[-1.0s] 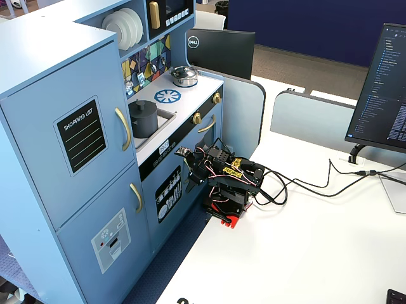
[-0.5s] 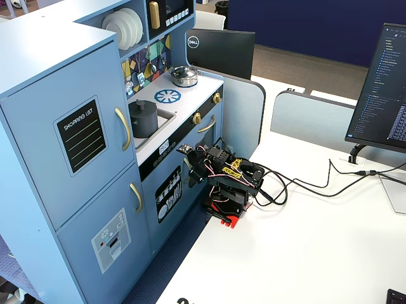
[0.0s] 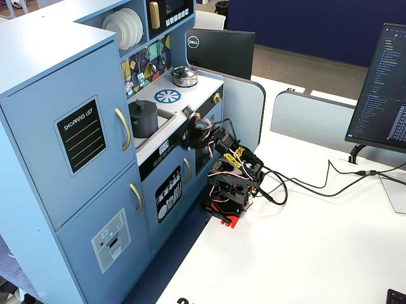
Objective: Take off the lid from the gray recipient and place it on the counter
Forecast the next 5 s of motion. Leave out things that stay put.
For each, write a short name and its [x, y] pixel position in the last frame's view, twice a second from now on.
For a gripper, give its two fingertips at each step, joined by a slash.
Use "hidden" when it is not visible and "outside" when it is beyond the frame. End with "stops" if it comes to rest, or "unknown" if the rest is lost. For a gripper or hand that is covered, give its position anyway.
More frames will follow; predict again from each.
gray round lid with knob: [142, 108] [142, 108] [142, 108] [142, 108] [142, 108] [142, 108] [143, 106] [153, 92] [170, 87] [175, 97] [178, 103]
black robot gripper: [171, 143]/[173, 139] [156, 111]/[166, 103] [143, 111]/[156, 102] [137, 110]/[148, 102] [134, 110]/[142, 103] [133, 110]/[138, 104] [135, 106]/[139, 102] [148, 91]/[151, 87] [167, 85]/[170, 82] [170, 95]/[174, 92] [171, 101]/[179, 97]

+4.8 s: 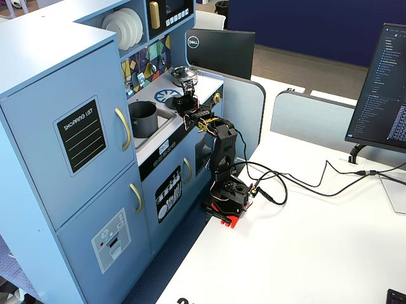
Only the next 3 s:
black robot gripper: [173, 101]/[176, 98] [169, 101]/[182, 96] [168, 89]/[184, 85] [181, 142]/[186, 139] [187, 180]/[186, 177] [189, 186]/[188, 184] [190, 187]/[188, 185]

